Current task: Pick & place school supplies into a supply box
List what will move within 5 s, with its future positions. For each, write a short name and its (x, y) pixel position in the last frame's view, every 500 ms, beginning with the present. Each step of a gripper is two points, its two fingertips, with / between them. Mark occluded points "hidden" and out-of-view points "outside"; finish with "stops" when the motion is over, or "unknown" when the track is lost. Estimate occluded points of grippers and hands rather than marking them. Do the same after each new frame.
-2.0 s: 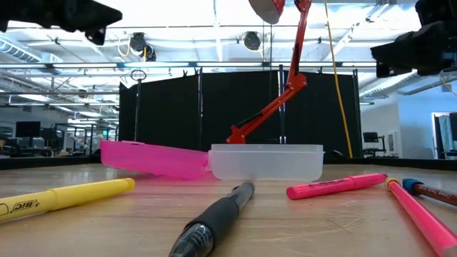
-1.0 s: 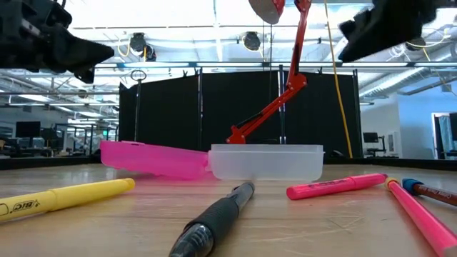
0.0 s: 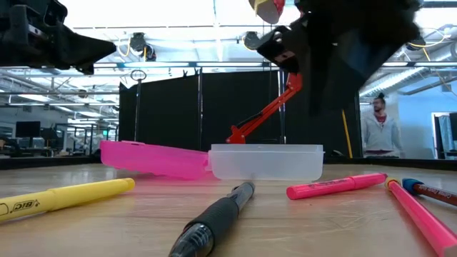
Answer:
pink highlighter: (337, 186) (337, 186) (337, 186) (340, 176) (307, 119) (265, 70) (260, 106) (264, 134) (270, 168) hidden hidden
pink pencil with yellow end: (426, 220) (426, 220) (426, 220) (416, 220) (406, 220) stops
brown pencil with blue eraser: (434, 193) (434, 193) (434, 193) (447, 189) hidden hidden hidden hidden hidden hidden hidden
robot's left gripper: (117, 49)/(115, 47) (118, 50)/(116, 49) (118, 54)/(117, 52) (118, 57)/(116, 55) (118, 62)/(116, 60) (118, 63)/(116, 61) (117, 70)/(115, 69) (119, 81)/(118, 81) (119, 81)/(118, 80) (119, 78)/(117, 77) (120, 75)/(119, 72)
robot's right gripper: (331, 111)/(318, 112) (348, 159)/(320, 155) (347, 202)/(324, 195) (348, 203)/(342, 202) (301, 116)/(298, 116) (251, 62)/(249, 62) (266, 127)/(264, 127) (266, 136)/(263, 135) (271, 156)/(264, 154) (256, 116)/(246, 112) outside

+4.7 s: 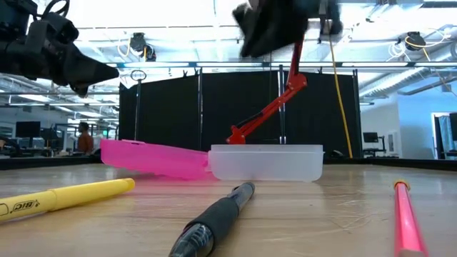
robot's left gripper: (120, 75)/(118, 73) (120, 72)/(119, 69) (121, 67)/(120, 64) (119, 73)/(118, 70) (117, 79)/(116, 76) (118, 90)/(116, 87) (131, 45)/(131, 45) outside (74, 1)/outside outside (59, 119)/(92, 80)
robot's right gripper: (253, 51)/(247, 50) (323, 14)/(322, 15) (408, 60)/(408, 60) (427, 74)/(427, 74) (395, 35)/(395, 35) (377, 22)/(377, 22) (379, 23)/(379, 23) (405, 14)/(405, 14) (390, 18)/(390, 18) (391, 21)/(391, 21) (390, 16)/(390, 16)

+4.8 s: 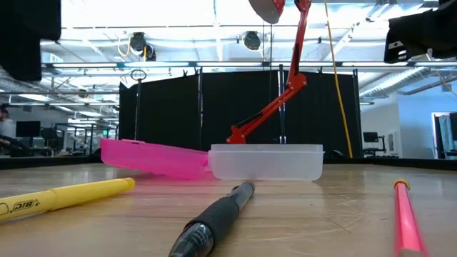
yellow highlighter: (61, 198) (61, 197) (62, 197) (67, 194) (79, 189) (148, 149) (234, 106) (238, 143) (245, 166) stops
robot's left gripper: (45, 84)/(61, 45) (28, 202)/(58, 188) outside outside outside (156, 120)/(159, 117) (253, 110)/(256, 108) (243, 149)/(245, 148) (256, 129)/(262, 123) outside outside
robot's right gripper: (391, 16)/(391, 16) (385, 24)/(385, 24) (385, 25)/(385, 25) (385, 25)/(385, 25) (385, 25)/(385, 25) (385, 26)/(385, 26) (387, 28)/(387, 28) (389, 33)/(389, 33) (399, 28)/(399, 28) (396, 21)/(396, 21) (388, 20)/(388, 20)

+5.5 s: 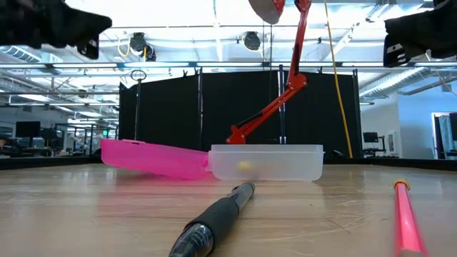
robot's left gripper: (112, 22)/(112, 22) (116, 51)/(115, 51) (124, 53)/(124, 52) (124, 53)/(124, 53) (124, 53)/(124, 52) (124, 54)/(124, 53) (125, 54)/(124, 53) (125, 54)/(124, 53) (125, 58)/(124, 57) (125, 61)/(124, 60) (124, 71)/(123, 70)
robot's right gripper: (386, 18)/(386, 18) (383, 31)/(383, 31) outside (443, 41)/(443, 41) outside outside outside outside outside (379, 79)/(375, 78) (281, 89)/(278, 87)

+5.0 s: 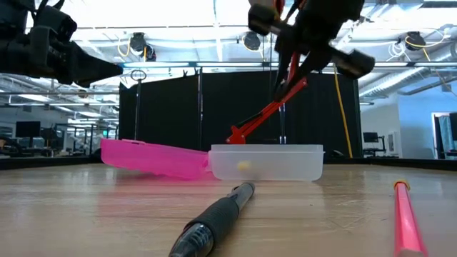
yellow highlighter: (245, 166) (250, 168) (273, 174) (280, 176) stops
brown pencil with blue eraser: (278, 95) (260, 153) hidden hidden hidden hidden hidden hidden hidden hidden hidden
robot's left gripper: (124, 71)/(123, 70) (123, 78)/(122, 77) (123, 79)/(122, 78) (123, 80)/(122, 78) (123, 73)/(122, 71) (123, 72)/(122, 70) (124, 66)/(123, 64) outside outside outside (228, 143)/(297, 123)
robot's right gripper: (281, 89)/(278, 87) (260, 151)/(258, 150) (263, 138)/(253, 134) (287, 24)/(282, 24) outside (377, 5)/(377, 5) (376, 6)/(376, 6) (375, 13)/(375, 13) outside (376, 13)/(376, 13) (376, 14)/(376, 14)

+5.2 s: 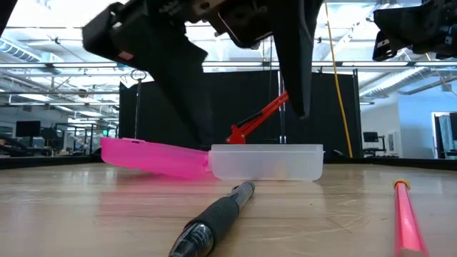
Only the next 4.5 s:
robot's left gripper: (211, 144)/(300, 115) (188, 209)/(283, 195) outside outside outside (255, 89)/(298, 49) (280, 77)/(253, 77) (268, 91)/(224, 105) (244, 139)/(214, 147) (290, 173)/(224, 195)
robot's right gripper: (376, 16)/(376, 16) (376, 17)/(376, 17) (375, 17)/(375, 17) (375, 20)/(375, 20) (375, 22)/(375, 22) (375, 26)/(375, 26) (375, 44)/(375, 44) (375, 35)/(375, 35) (375, 27)/(375, 27) (373, 32)/(373, 32)

